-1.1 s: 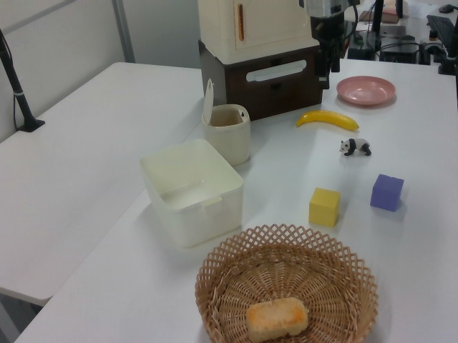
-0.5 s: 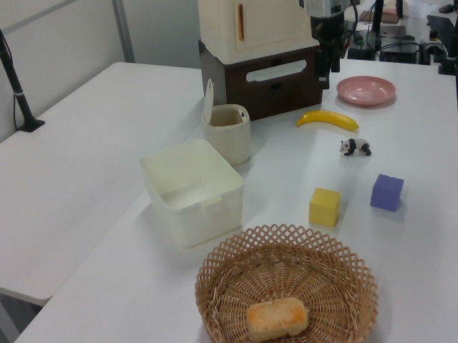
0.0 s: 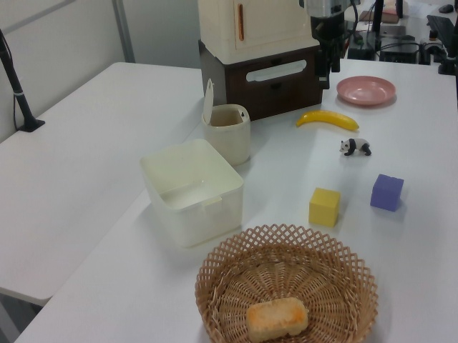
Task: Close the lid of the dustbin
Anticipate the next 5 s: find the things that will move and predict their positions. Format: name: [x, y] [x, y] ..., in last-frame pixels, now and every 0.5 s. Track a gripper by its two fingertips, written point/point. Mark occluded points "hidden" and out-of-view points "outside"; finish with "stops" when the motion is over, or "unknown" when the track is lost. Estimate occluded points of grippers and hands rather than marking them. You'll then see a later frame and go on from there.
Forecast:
cream dustbin lid: [208, 101] [208, 101] [208, 101] [208, 101] [208, 101] [208, 101] [208, 101] [208, 102] [206, 102] [210, 100] [220, 102]
gripper: [336, 73]/[326, 89] [336, 73]/[326, 89] [337, 73]/[326, 89] [335, 77]/[325, 93] [293, 89]/[289, 94] [249, 75]/[249, 76] [221, 75]/[220, 75] [209, 73]/[209, 74] [207, 80]/[207, 81] [209, 83]/[208, 83] [212, 90]/[212, 91]

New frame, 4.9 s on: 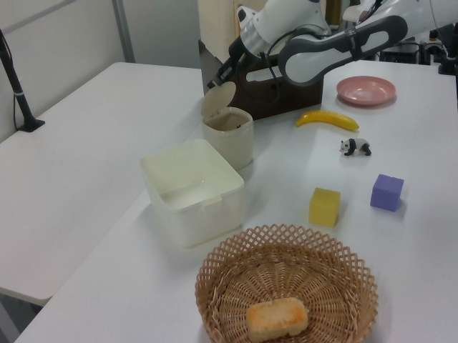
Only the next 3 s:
cream dustbin lid: [218, 99] [224, 109] [226, 122] [226, 125] [229, 124] stops
gripper: [210, 86]/[210, 86] [220, 105]/[220, 105] [225, 120]/[224, 121] [224, 123]/[224, 124] [226, 122]/[226, 122] [266, 108]/[264, 113] [304, 92]/[295, 110]

